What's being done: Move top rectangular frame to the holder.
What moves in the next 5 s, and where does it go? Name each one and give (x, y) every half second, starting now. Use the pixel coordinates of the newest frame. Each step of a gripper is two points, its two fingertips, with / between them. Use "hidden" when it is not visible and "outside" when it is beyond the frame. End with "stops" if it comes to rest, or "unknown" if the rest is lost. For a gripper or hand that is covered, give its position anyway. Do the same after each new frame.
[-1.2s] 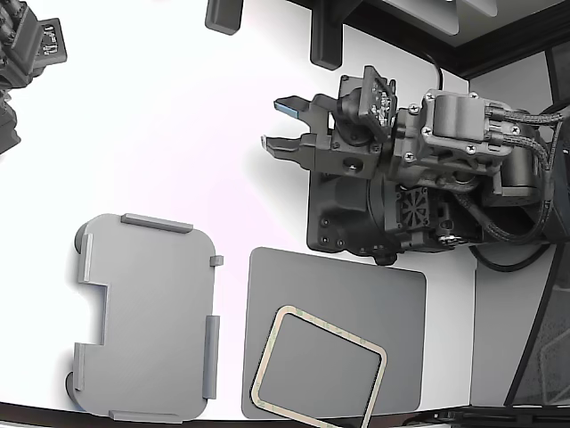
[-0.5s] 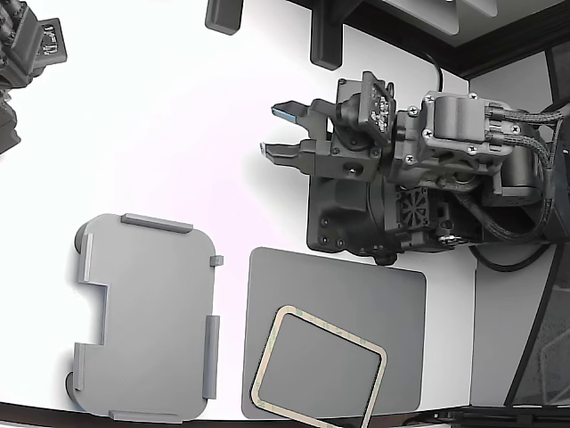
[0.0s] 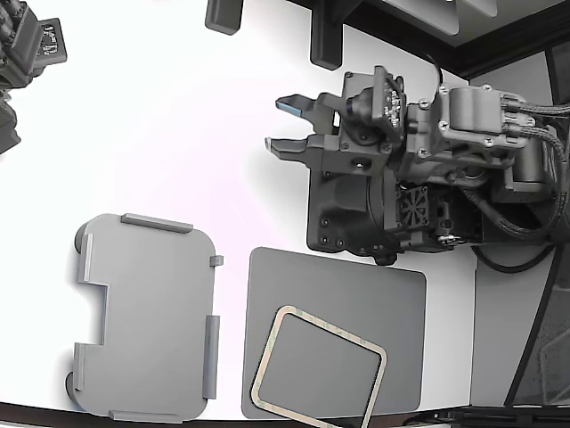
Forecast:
beige rectangular frame: (320, 374) (320, 374) (320, 374) (320, 374) (320, 374) (320, 374) (320, 374) (320, 374) (292, 382) (257, 392) (200, 379)
right gripper: (276, 103)/(266, 144) (277, 159)/(265, 205) (290, 255)/(279, 298) (311, 308)/(301, 345) (318, 313)/(308, 345) (314, 310)/(304, 337) (311, 311)/(303, 332) (309, 311)/(301, 328) (293, 316)/(288, 328) (275, 321)/(271, 330) (235, 316)/(233, 322)

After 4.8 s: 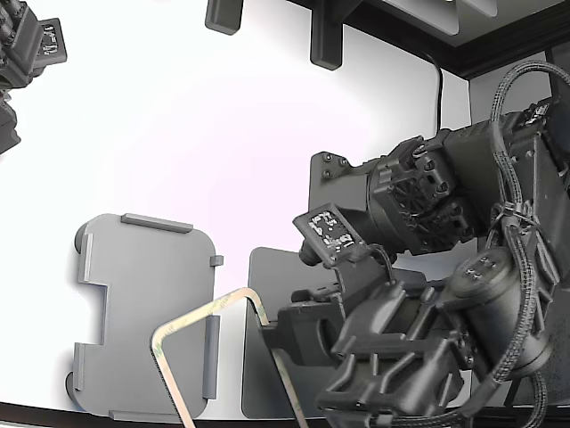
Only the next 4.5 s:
beige rectangular frame: (236, 399) (145, 350) (147, 332) (149, 323) stops
right gripper: (264, 325)/(261, 331) (193, 303)/(191, 309) (196, 291)/(194, 297) (199, 284)/(197, 291) (201, 282)/(198, 288) (199, 282)/(196, 290) (198, 267)/(190, 279) (220, 191)/(202, 213) (260, 107)/(241, 139) (272, 104)/(259, 141)

